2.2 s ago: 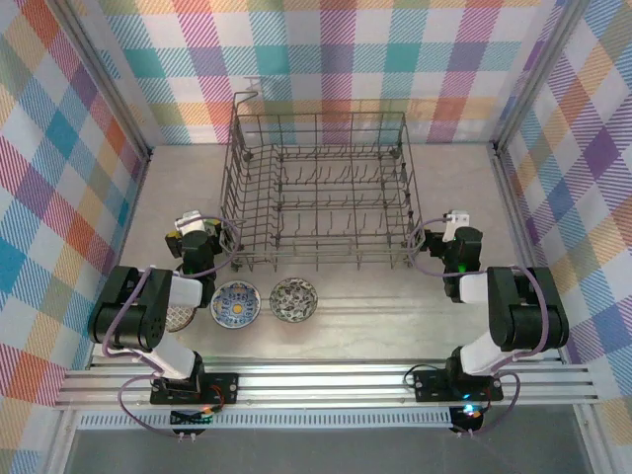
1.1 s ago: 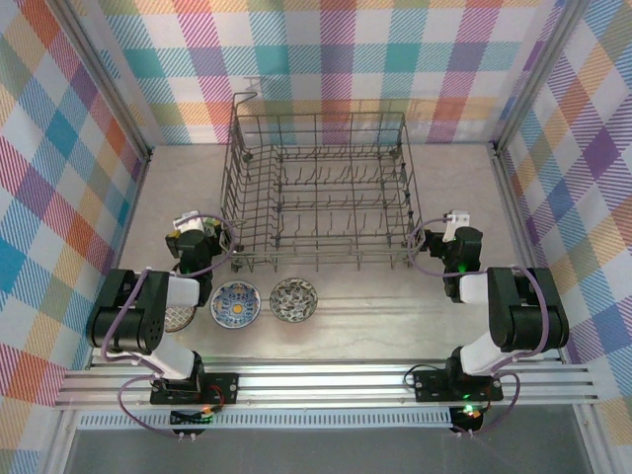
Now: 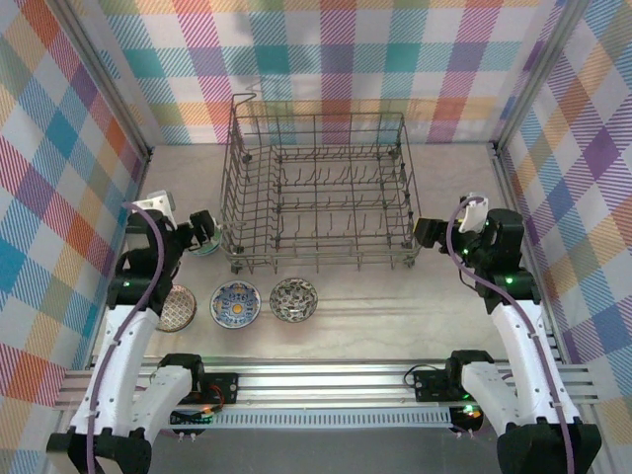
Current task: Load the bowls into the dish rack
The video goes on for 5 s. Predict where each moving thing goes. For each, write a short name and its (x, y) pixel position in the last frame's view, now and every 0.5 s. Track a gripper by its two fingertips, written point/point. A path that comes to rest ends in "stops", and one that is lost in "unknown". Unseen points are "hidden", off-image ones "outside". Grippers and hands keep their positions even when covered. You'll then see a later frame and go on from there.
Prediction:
gray wire dish rack: (319, 194) (319, 194) (319, 194) (319, 192) (320, 189) (320, 189) (320, 189) (321, 189) (330, 190) (340, 192) (349, 194)
robot's left gripper: (169, 223)/(203, 214) (204, 255)/(230, 252) (234, 270)/(259, 270) (246, 267)/(270, 267) (251, 260)/(276, 260) (233, 240)/(262, 240) (204, 212)/(237, 209) (225, 202)/(255, 201) (241, 212)/(270, 213) (242, 212)/(271, 214) (257, 212)/(286, 216)
robot's right gripper: (419, 220)/(450, 221) (395, 241)/(418, 239) (393, 246)/(417, 243) (395, 247)/(421, 246) (395, 246)/(422, 246) (397, 235)/(426, 236) (396, 235)/(426, 236) (398, 235)/(429, 237) (407, 231)/(439, 239) (427, 231)/(456, 242) (451, 236)/(476, 246)

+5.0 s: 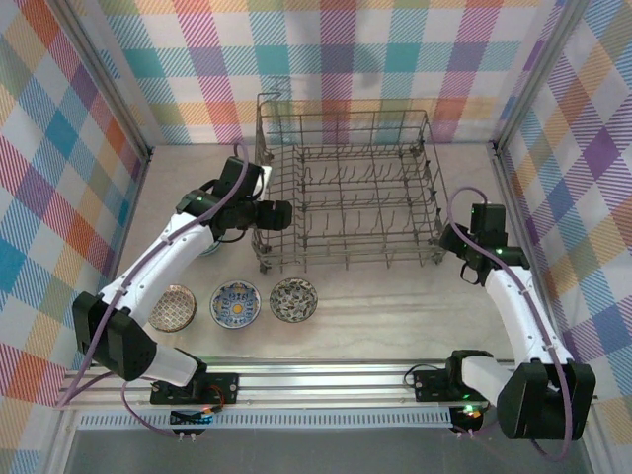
gray wire dish rack: (349, 194) (369, 193) (382, 194) (390, 196) (388, 194) (387, 193) (387, 193) (387, 196) (387, 202) (390, 207) (392, 212)
robot's left gripper: (257, 212)/(286, 215) (281, 210)/(309, 214) (306, 218)/(335, 225) (311, 226)/(343, 236) (290, 199)/(323, 203) (292, 181)/(324, 186) (298, 175)/(315, 177) (301, 184)/(308, 184) (303, 194)/(310, 194) (310, 204)/(317, 204) (316, 214)/(327, 215)
robot's right gripper: (451, 236)/(476, 246) (473, 238)/(496, 253) (490, 229)/(515, 248) (486, 227)/(517, 250) (480, 228)/(511, 251) (473, 232)/(502, 255) (464, 238)/(492, 260) (462, 235)/(489, 257) (465, 234)/(493, 256) (473, 231)/(502, 255) (482, 228)/(511, 252)

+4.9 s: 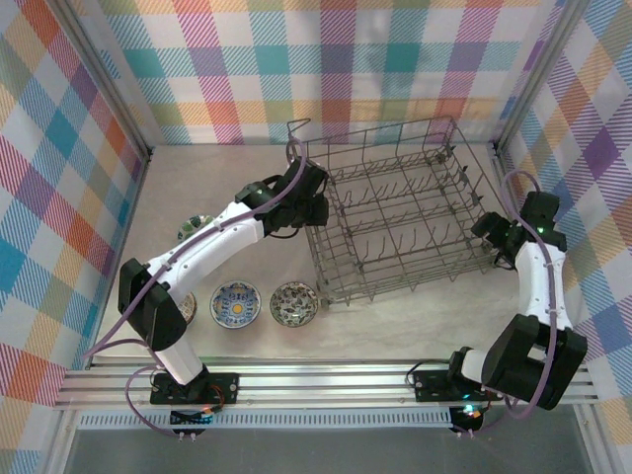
robot's left gripper: (315, 211)/(324, 212) (319, 222)/(336, 224) (315, 221)/(342, 226) (299, 212)/(328, 215) (302, 216)/(324, 216) (319, 217)/(330, 217) (312, 223)/(336, 224) (257, 229)/(280, 229) (264, 276)/(282, 278) (278, 289)/(292, 292) (282, 293)/(289, 295)
robot's right gripper: (480, 229)/(509, 253) (485, 220)/(514, 243) (482, 208)/(510, 231) (479, 207)/(508, 230) (463, 218)/(489, 240) (466, 207)/(491, 229) (474, 205)/(502, 227) (476, 211)/(506, 232) (472, 211)/(502, 232) stops

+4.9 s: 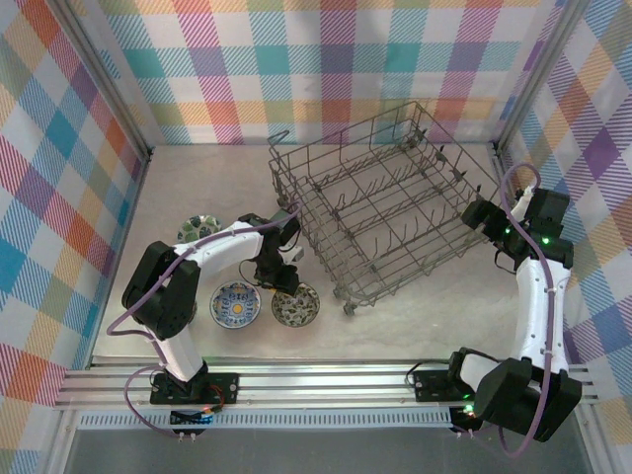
black and white floral bowl: (295, 304) (299, 298) (288, 272) (305, 230) (330, 186) (345, 168) (354, 169) (364, 170) (373, 174) (389, 175) (438, 164)
robot's left gripper: (282, 292)/(290, 294) (283, 293)/(285, 294) (268, 271)/(269, 272) (248, 198)/(250, 198) (300, 157)/(301, 158) (336, 165)/(337, 165) (340, 165)/(341, 166) (344, 165)/(345, 165) (346, 161)/(356, 164) (326, 152)/(341, 155) (287, 164)/(301, 164)
robot's right gripper: (470, 214)/(499, 234) (468, 213)/(498, 233) (457, 212)/(486, 230) (427, 194)/(447, 198) (378, 189)/(394, 186) (379, 169)/(394, 168) (380, 169)/(391, 170) (382, 173)/(389, 174) (390, 175)/(393, 176) (413, 177)/(415, 177) (465, 166)/(467, 167)

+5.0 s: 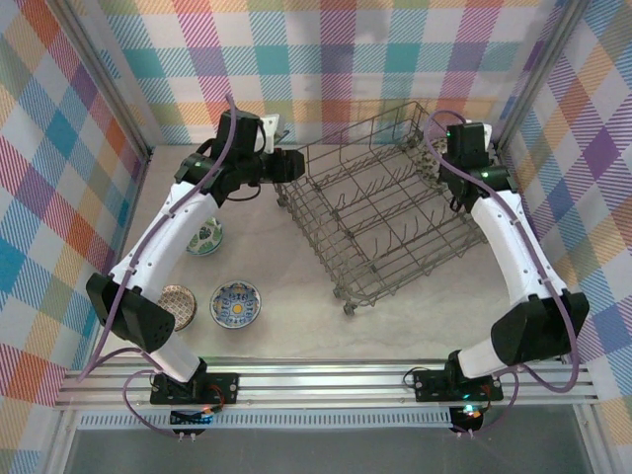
black and white floral bowl: (438, 164) (460, 166) hidden hidden (467, 178) (463, 181) (462, 182) (462, 184) (461, 185) hidden hidden
robot's left gripper: (287, 164)/(301, 163) (276, 171)/(290, 169) (271, 170)/(285, 168) (271, 170)/(285, 168) (271, 171)/(284, 168) (271, 180)/(284, 177) (268, 183)/(281, 180) (267, 184)/(280, 180) (265, 188)/(278, 184) (263, 188)/(276, 184) (254, 190)/(268, 186)
robot's right gripper: (464, 166)/(466, 167) (480, 164)/(482, 164) (481, 165)/(483, 165) (482, 164)/(483, 163) (481, 166)/(483, 165) (475, 169)/(476, 168) (470, 174)/(476, 170) (465, 182)/(479, 173) (459, 185)/(474, 176) (452, 184)/(474, 173) (437, 189)/(471, 177)

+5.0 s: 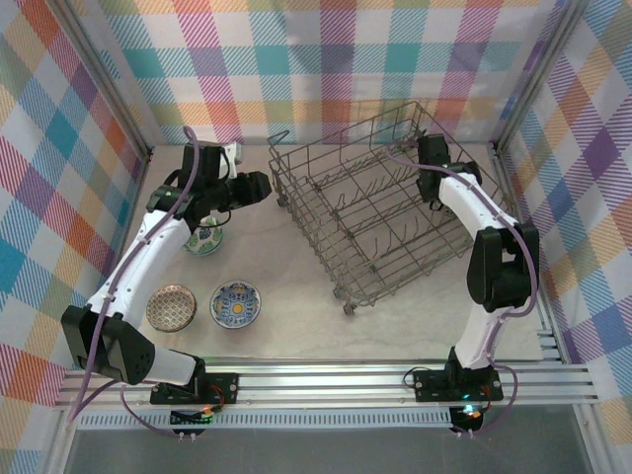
blue and yellow patterned bowl: (235, 304) (235, 304) (235, 304) (235, 304) (235, 304) (235, 304) (240, 304) (246, 303) stops
robot's left gripper: (253, 190)/(268, 185) (240, 209)/(255, 204) (210, 276)/(228, 270) (202, 299)/(220, 292) (204, 304)/(222, 298) (209, 304)/(225, 299) (215, 308)/(228, 304) (222, 309)/(232, 306) stops
robot's right gripper: (437, 189)/(470, 177) (422, 189)/(458, 179) (401, 193)/(438, 189) (394, 196)/(430, 192) stops

